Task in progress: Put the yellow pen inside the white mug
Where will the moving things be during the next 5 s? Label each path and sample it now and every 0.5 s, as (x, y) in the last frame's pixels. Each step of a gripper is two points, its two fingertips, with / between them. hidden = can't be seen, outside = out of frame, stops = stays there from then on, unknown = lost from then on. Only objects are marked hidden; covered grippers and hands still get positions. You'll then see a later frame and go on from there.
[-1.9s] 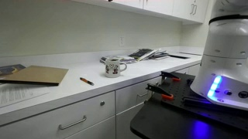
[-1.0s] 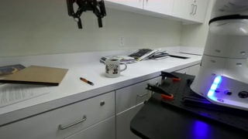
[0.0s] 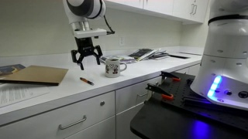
yellow-orange and black pen: (87, 81) (86, 81) (86, 81) (82, 81) (78, 73) (76, 66) (76, 68) (78, 77) (79, 86) stops
gripper: (98, 65)/(83, 69) (92, 73)/(77, 78) (86, 80)/(79, 83) (82, 81)/(79, 82) (75, 72)/(72, 73) (73, 66)/(72, 66) (75, 62)/(74, 62) (80, 49)/(75, 50) (94, 51)/(82, 57) (98, 69)/(84, 77) (90, 75)/(75, 83)

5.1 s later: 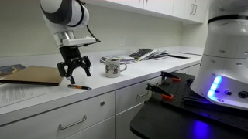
yellow-orange and black pen: (79, 87) (79, 87) (77, 88) (71, 83) (70, 66) (76, 56) (78, 53) (78, 53) (78, 53) (77, 52) (72, 51)
gripper: (89, 76)/(74, 83) (81, 84)/(71, 89) (75, 87)/(73, 89) (69, 82)/(66, 83) (68, 64)/(66, 65) (75, 55)/(72, 55) (77, 51)/(75, 52) (77, 51)/(75, 51) (77, 51)/(75, 52) (77, 51)/(75, 52) (72, 50)/(70, 50)

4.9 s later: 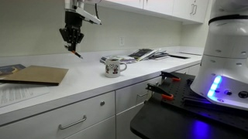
yellow-orange and black pen: (74, 52) (68, 47) (72, 41) (84, 40) (94, 39) (100, 42) (105, 48) (109, 54) (111, 61) (111, 65) (111, 66)
gripper: (73, 51)/(71, 51) (66, 45)/(64, 45) (72, 40)/(70, 39) (85, 38)/(84, 37) (95, 38)/(94, 38) (101, 41)/(100, 41) (106, 46)/(105, 46) (109, 52)/(108, 52) (111, 58)/(110, 59) (113, 60)/(110, 61) (113, 56)/(106, 57)

